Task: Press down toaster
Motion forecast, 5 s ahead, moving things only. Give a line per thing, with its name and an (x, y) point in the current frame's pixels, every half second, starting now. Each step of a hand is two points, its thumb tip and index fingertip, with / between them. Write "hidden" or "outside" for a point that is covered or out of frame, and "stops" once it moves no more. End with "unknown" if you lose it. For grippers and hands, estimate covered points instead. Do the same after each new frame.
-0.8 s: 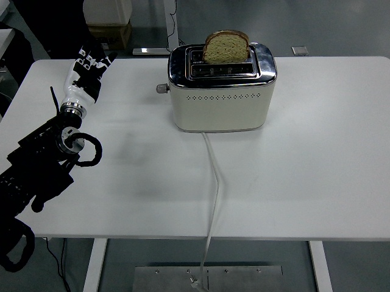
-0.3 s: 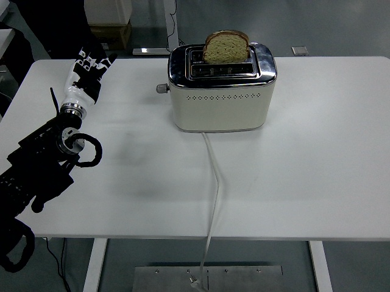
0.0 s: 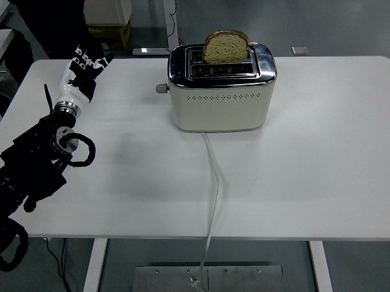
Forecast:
left robot hand: (114, 54)/(85, 38) (113, 72)/(86, 39) (118, 90)/(105, 44) (120, 114)/(121, 64) (123, 129)/(137, 78) (133, 123)/(147, 72) (138, 128)/(152, 77) (138, 129)/(152, 79) (139, 133)/(154, 83) (143, 134)/(157, 85) (147, 135)/(162, 86)
human hand on the right: outside outside outside outside outside outside outside outside (99, 1)/(98, 5) (83, 36)/(85, 42) outside

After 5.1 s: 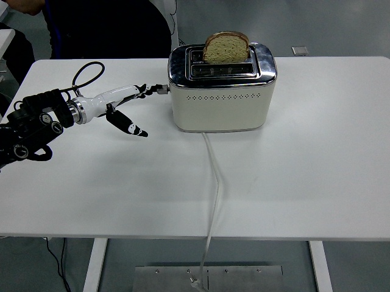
slice of bread: (226, 52) (226, 54) (227, 59) (227, 62) (227, 64) (226, 52) stops
gray toaster lever: (163, 89) (163, 92) (164, 96) (165, 99) (165, 102) (164, 92) (163, 88) stops
left robot hand: (147, 135)/(163, 86) (149, 139)/(163, 90) (151, 143)/(164, 94) (151, 145)/(164, 97) (151, 148)/(164, 100) (149, 153)/(161, 107) (149, 148)/(156, 102) (140, 122)/(136, 77) (136, 93)/(122, 52) (129, 73)/(109, 38) (109, 56)/(84, 30)
human hand on the right: outside outside (66, 7)/(68, 12) outside (211, 5)/(217, 8) outside outside outside outside outside outside

